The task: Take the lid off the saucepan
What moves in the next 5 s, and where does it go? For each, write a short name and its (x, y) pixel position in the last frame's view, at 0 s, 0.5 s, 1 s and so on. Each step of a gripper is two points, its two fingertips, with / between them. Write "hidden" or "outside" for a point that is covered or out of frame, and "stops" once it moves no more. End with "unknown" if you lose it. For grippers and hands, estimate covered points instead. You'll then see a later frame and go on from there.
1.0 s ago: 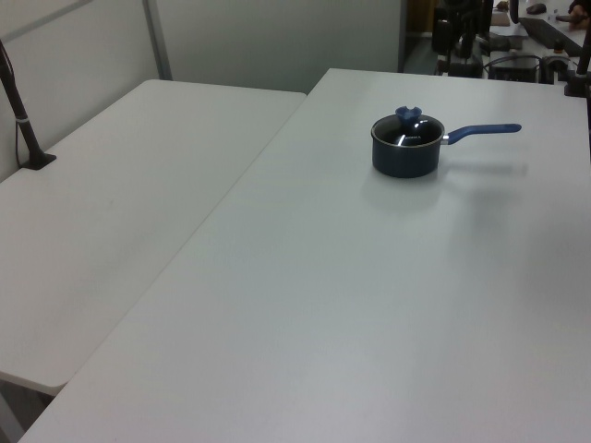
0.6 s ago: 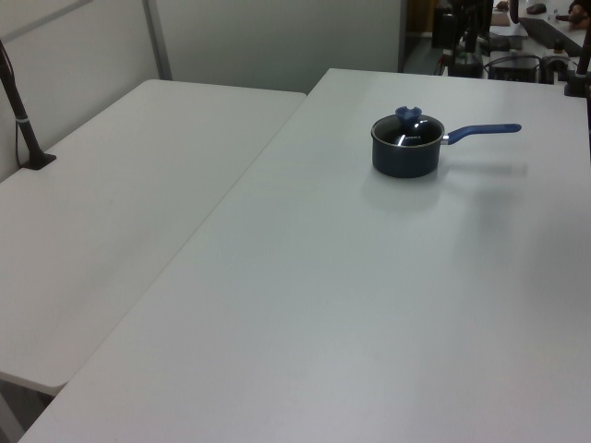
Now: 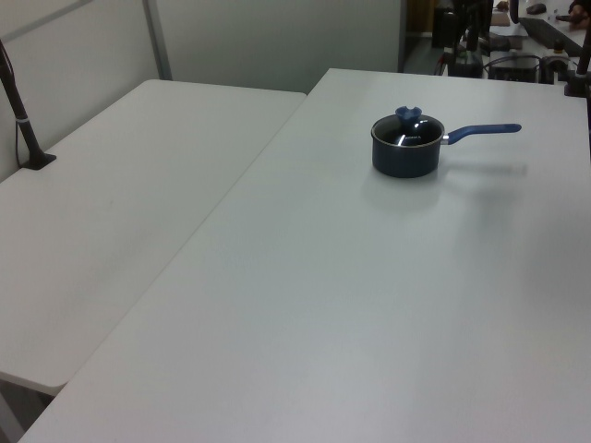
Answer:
glass lid with blue knob: (407, 129) (407, 129) (407, 129) (407, 129) (407, 129) (407, 130) (406, 128) (401, 118) (377, 139) (371, 173) (377, 196)
gripper: (471, 52)/(450, 65) (463, 64)/(442, 78) (441, 85)/(423, 97) (422, 103)/(404, 115) (417, 111)/(400, 123) (412, 117)/(401, 126) (411, 114)/(400, 123) (409, 98)/(398, 107) (379, 121)/(370, 132) (373, 157)/(364, 170) (379, 175)/(371, 189)

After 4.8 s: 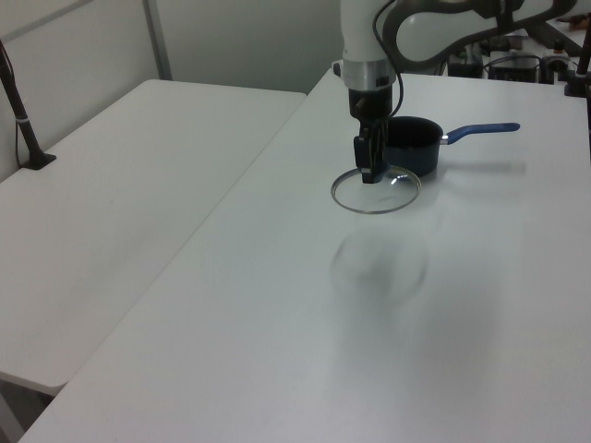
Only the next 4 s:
glass lid with blue knob: (376, 187) (380, 209) (386, 230) (393, 249) (396, 263) stops
gripper: (377, 170)/(369, 185) (381, 186)/(373, 201) (387, 215)/(379, 231) (399, 238)/(393, 256) (400, 244)/(394, 264) (403, 240)/(394, 267) (407, 203)/(394, 228) (437, 114)/(421, 131) (447, 89)/(430, 105)

